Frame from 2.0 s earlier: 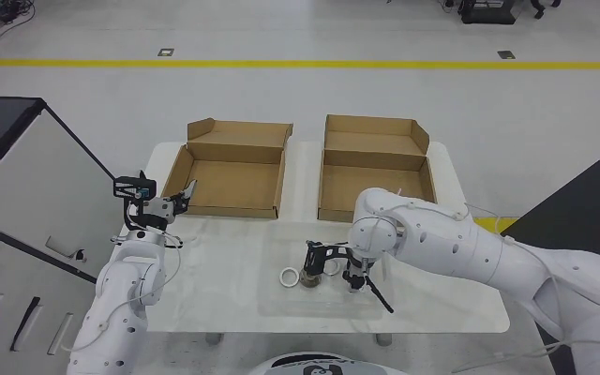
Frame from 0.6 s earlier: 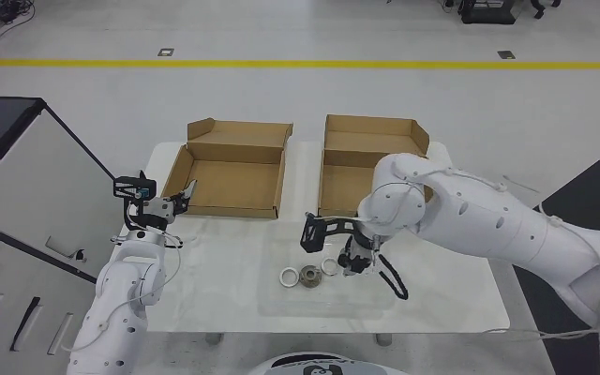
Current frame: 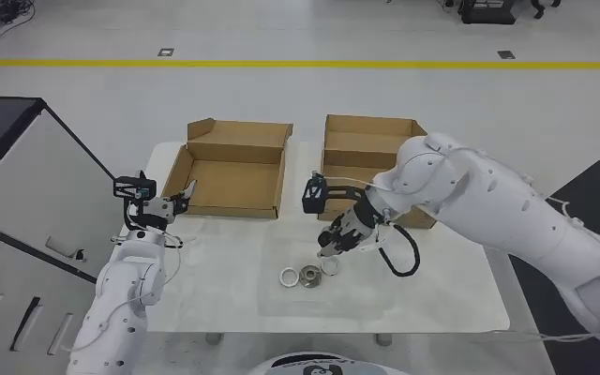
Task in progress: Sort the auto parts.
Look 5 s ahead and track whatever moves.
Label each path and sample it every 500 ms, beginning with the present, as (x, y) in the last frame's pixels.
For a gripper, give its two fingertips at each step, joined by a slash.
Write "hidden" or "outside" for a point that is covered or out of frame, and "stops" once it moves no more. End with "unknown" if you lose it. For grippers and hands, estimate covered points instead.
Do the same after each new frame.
small silver bolt: (320, 255) (300, 251) (286, 245) (283, 243) (281, 247) (295, 221) (308, 225) (349, 224) (398, 218) (398, 221) (372, 235)
robot's right gripper: (324, 252)/(324, 251) (301, 251)/(301, 250) (286, 240)/(286, 240) (288, 243)/(288, 243) (284, 249)/(283, 248) (297, 218)/(295, 217) (314, 228)/(313, 227) (308, 231)/(306, 230) (396, 220)/(394, 219) (397, 223)/(395, 222) (344, 239)/(343, 238)

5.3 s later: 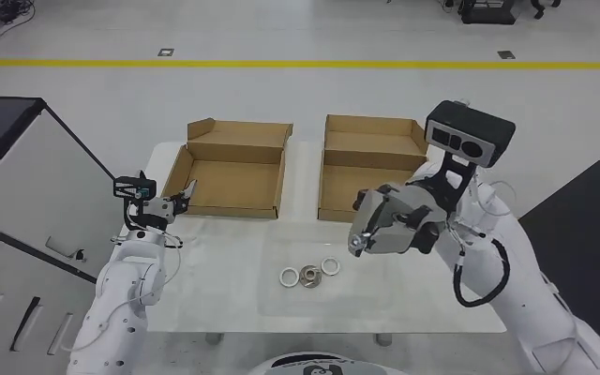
small silver bolt: (356, 243) (432, 241) (352, 236) (402, 221) (417, 228) (381, 249) (375, 258) (400, 262) (433, 260) (432, 241) (422, 228)
robot's right gripper: (358, 242)/(357, 240) (429, 243)/(427, 241) (354, 238)/(352, 237) (391, 224)/(389, 224) (430, 238)/(427, 237) (377, 253)/(375, 252) (375, 260)/(373, 259) (405, 267)/(402, 266) (431, 262)/(428, 261) (427, 244)/(425, 243) (427, 244)/(425, 243)

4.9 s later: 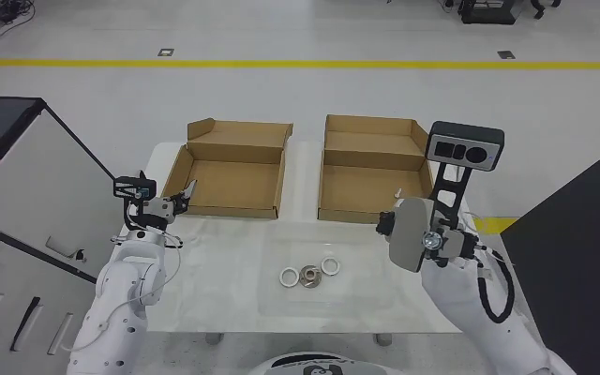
small silver bolt: (432, 241) (381, 176) (367, 150) (371, 150) (370, 151) (367, 157) hidden hidden hidden hidden (373, 191)
robot's right gripper: (427, 244)/(425, 243) (387, 194)/(385, 194) (356, 153)/(355, 153) (391, 148)/(391, 148) (384, 140)/(385, 140) (369, 158)/(370, 158) (369, 175)/(370, 174) (367, 185)/(368, 185) (368, 190)/(369, 190) (355, 195)/(381, 184) (348, 183)/(389, 164)

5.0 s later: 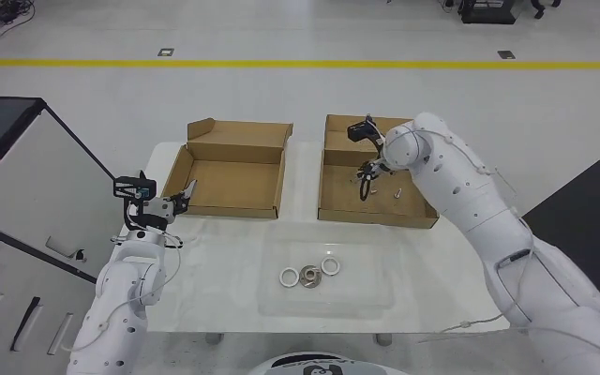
robot's right gripper: (348, 183)/(389, 164) (353, 194)/(394, 167) (355, 210)/(394, 175) (348, 217)/(384, 178) (338, 226)/(373, 182) (320, 276)/(353, 227) (322, 289)/(352, 239) (323, 299)/(354, 253) (323, 287)/(356, 247) (321, 276)/(359, 244) (329, 268)/(349, 252)

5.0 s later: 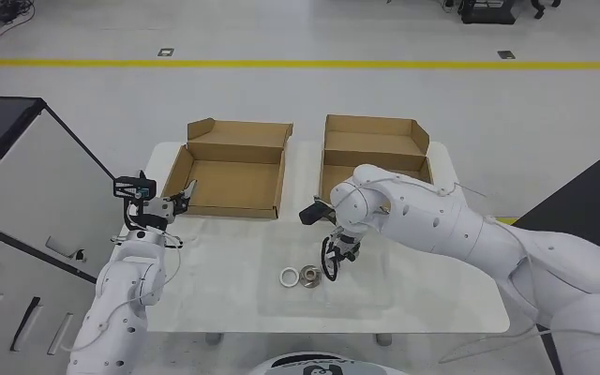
white ring: (330, 266) (329, 264) (327, 264) (327, 265) (328, 265) (328, 265) (327, 261) (334, 257) (335, 256) (339, 251) (354, 244)
clear plastic tray: (325, 271) (325, 266) (337, 277) stops
robot's right gripper: (329, 268)/(349, 252) (332, 270)/(346, 258) (330, 267)/(344, 255) (330, 267)/(345, 255) (329, 265)/(342, 256) (333, 264)/(341, 257) (336, 256)/(336, 256) (342, 256)/(342, 256) (344, 257)/(345, 257) (342, 250)/(342, 250) (359, 242)/(359, 242)

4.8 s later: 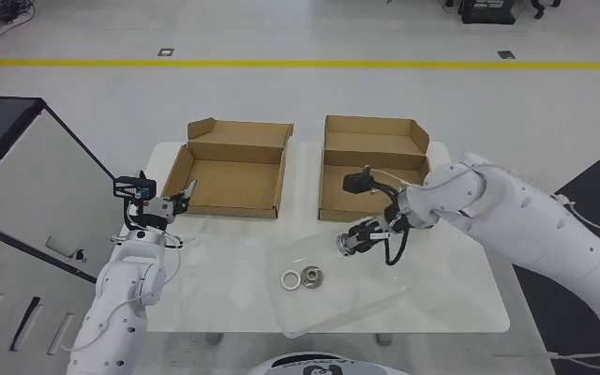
white ring: (344, 245) (369, 242) (380, 247) (383, 247) (389, 251) (388, 255) (391, 263) (429, 275) (455, 277) (403, 239) (350, 202)
robot's right gripper: (349, 245)/(349, 245) (372, 239)/(372, 239) (377, 252)/(377, 251) (374, 252)/(374, 252) (376, 255)/(375, 255) (369, 263)/(369, 263) (368, 276)/(367, 276) (374, 279)/(373, 279) (441, 307)/(438, 308) (422, 268)/(420, 268) (327, 214)/(326, 214)

